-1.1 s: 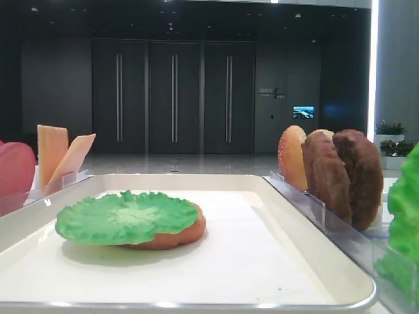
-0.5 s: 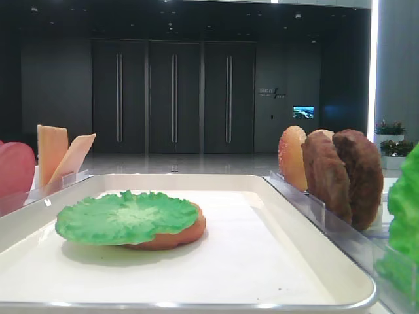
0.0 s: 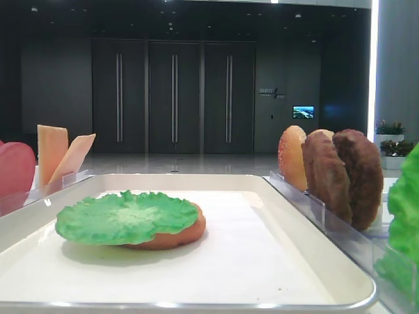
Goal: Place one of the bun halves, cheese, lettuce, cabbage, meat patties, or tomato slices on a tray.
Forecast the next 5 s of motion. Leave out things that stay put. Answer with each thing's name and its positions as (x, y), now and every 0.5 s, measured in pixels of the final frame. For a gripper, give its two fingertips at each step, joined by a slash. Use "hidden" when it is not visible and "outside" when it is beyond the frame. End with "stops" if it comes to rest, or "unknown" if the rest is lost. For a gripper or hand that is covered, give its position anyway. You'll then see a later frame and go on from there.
red tomato slice: (12, 178) (12, 178) (12, 178) (12, 178) (12, 178) (23, 167) (48, 142) (85, 123) (153, 137) (155, 166) (157, 183)
robot's left gripper: outside outside outside outside (12, 103)/(49, 101) (21, 162)/(56, 161) (36, 144)/(41, 144) (105, 120)/(110, 117) (150, 135)/(155, 131) (154, 162)/(159, 159) (154, 181)/(159, 178)

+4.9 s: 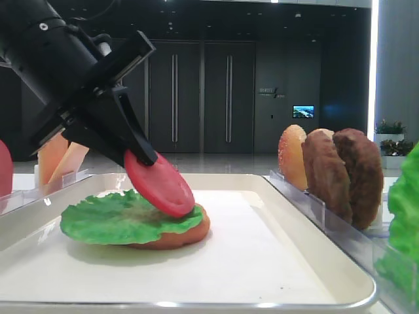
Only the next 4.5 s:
red tomato slice: (159, 183) (151, 186) (141, 199) (137, 208) stops
robot's left gripper: (154, 182)/(159, 178) (151, 184)/(161, 176) (89, 190)/(133, 166) (22, 97)/(62, 93) outside outside outside outside outside outside

